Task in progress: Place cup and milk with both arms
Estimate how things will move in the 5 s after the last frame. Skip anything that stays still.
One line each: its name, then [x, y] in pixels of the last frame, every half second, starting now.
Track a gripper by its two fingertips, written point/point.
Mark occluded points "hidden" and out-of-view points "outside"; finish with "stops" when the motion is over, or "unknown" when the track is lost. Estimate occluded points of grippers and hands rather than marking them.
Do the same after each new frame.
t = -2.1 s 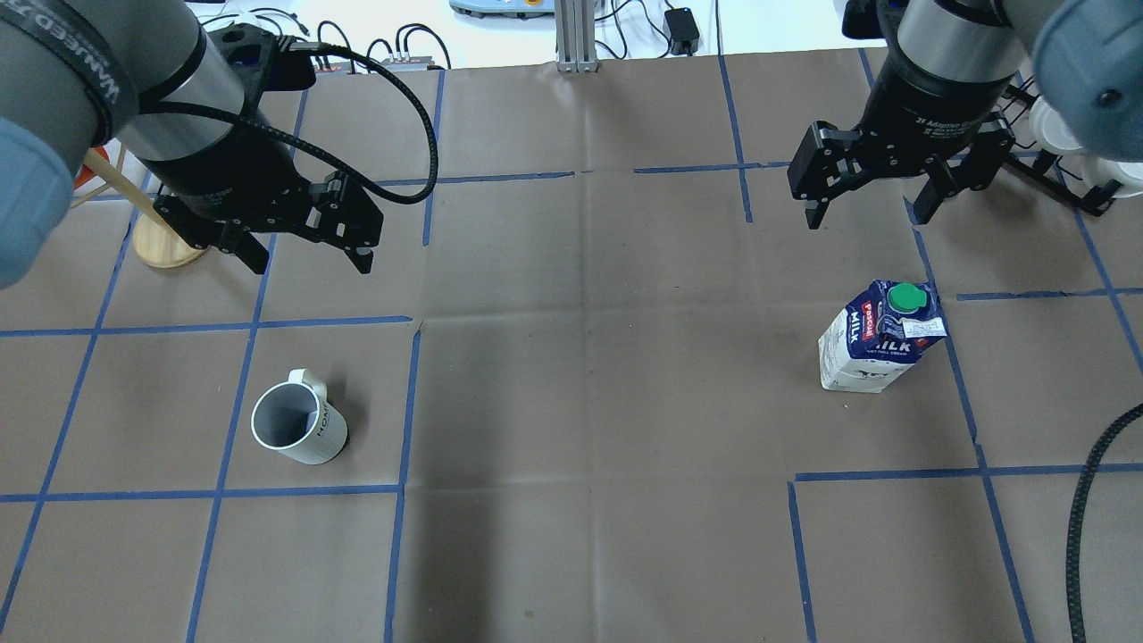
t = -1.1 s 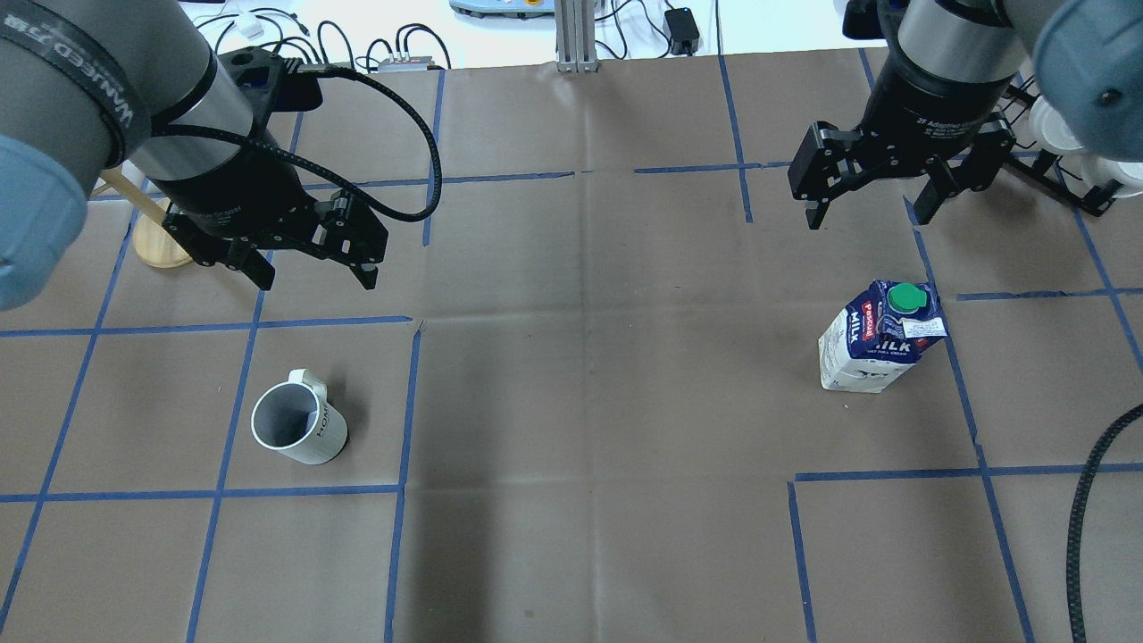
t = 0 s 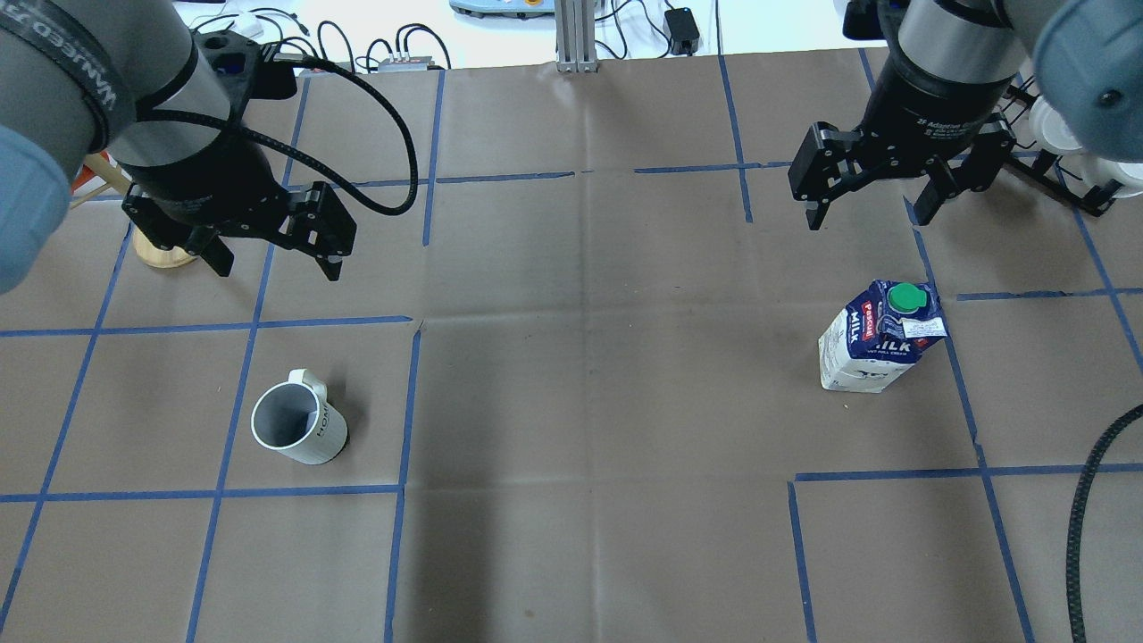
white mug: [298, 418] [298, 418] [298, 418] [298, 418] [298, 418] [298, 418] [298, 418] [298, 418] [299, 407] [301, 367] [363, 277]
robot's left gripper: [237, 269]/[336, 272] [210, 297]/[307, 299] [191, 341]/[282, 339] [183, 386]/[263, 382] [224, 411]/[296, 402] [228, 400]/[294, 398] [223, 404]/[288, 401] [230, 414]/[293, 411] [241, 435]/[283, 434] [256, 409]/[259, 409] [329, 276]/[332, 276]

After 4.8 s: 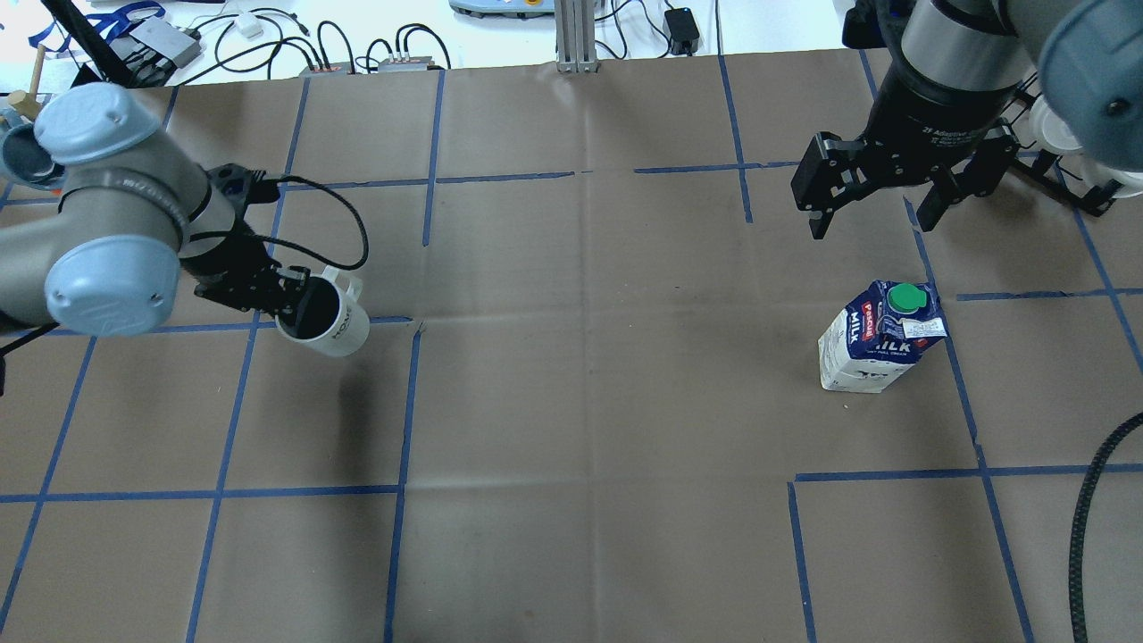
white mug: [323, 313] [438, 210] [526, 193] [532, 202] [534, 210] [538, 218] stops
robot's left gripper: [288, 321]/[291, 320] [410, 215]/[413, 215] [496, 199]/[498, 199] [503, 209]/[505, 208] [506, 220]/[508, 219] [512, 229]/[514, 228] [505, 237]/[522, 232] [481, 237]/[538, 220] [463, 225]/[527, 207] [420, 228]/[491, 214] [356, 257]/[438, 250]
robot's right gripper: [820, 230]/[920, 223] [820, 231]/[920, 224] [820, 230]/[919, 223] [820, 230]/[920, 223] [820, 230]/[919, 223] [820, 230]/[919, 223] [820, 230]/[919, 223] [821, 231]/[920, 224] [823, 233]/[922, 227] [849, 229]/[947, 219] [915, 235]/[1012, 225]

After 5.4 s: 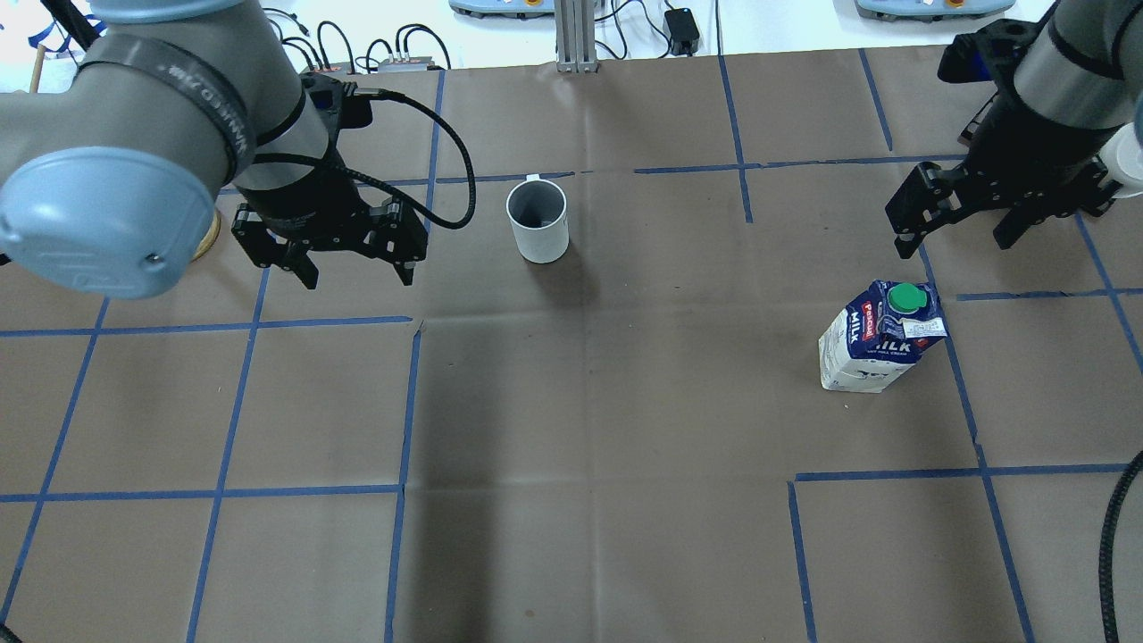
blue and white milk carton: [879, 336] [879, 336] [879, 336] [880, 335] [881, 312] [889, 267] [850, 236] [755, 215] [676, 200] [642, 202] [607, 203]
robot's left gripper: [292, 300]/[382, 297] [226, 330]/[324, 322] [216, 335]/[315, 325] [218, 336]/[317, 326] [223, 336]/[322, 324] [226, 335]/[324, 323] [229, 343]/[326, 331] [211, 347]/[308, 331] stops
robot's right gripper: [896, 257]/[985, 249] [875, 282]/[957, 273] [860, 319]/[938, 311] [865, 310]/[929, 304] [872, 289]/[921, 283] [888, 255]/[936, 249] [866, 206]/[915, 202] [748, 178]/[794, 175] [647, 166]/[689, 165] [604, 161]/[645, 162] [585, 174]/[627, 175]

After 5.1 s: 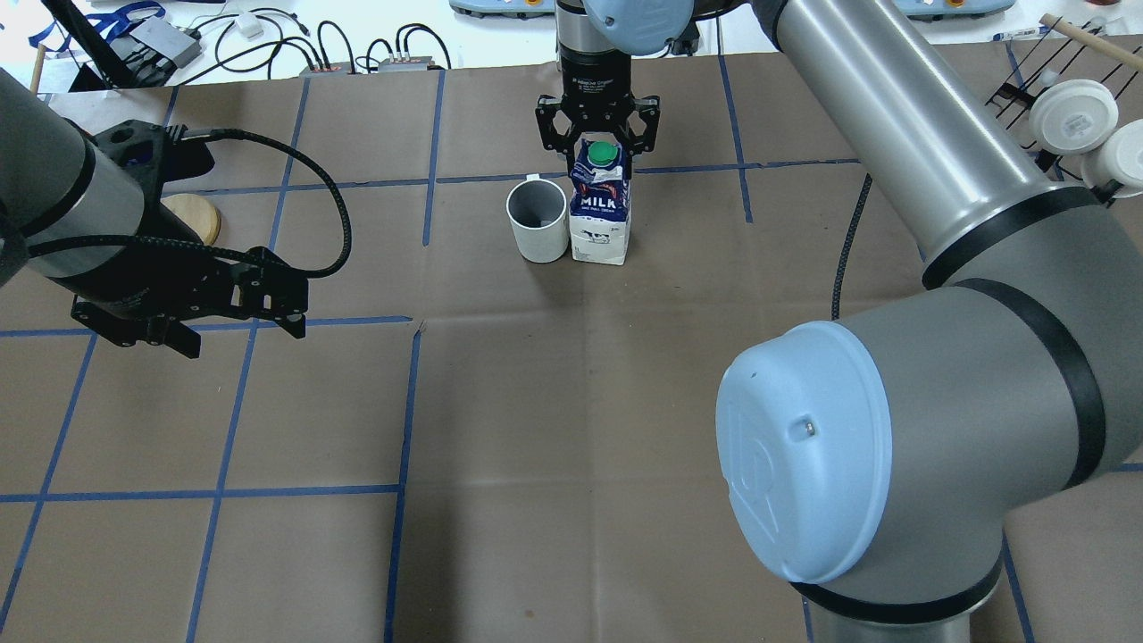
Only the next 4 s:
robot's right gripper: [582, 174]/[629, 175] [586, 153]/[655, 152] [648, 129]/[729, 120] [768, 169]/[860, 158] [803, 272]/[904, 264] [806, 286]/[907, 280] stops

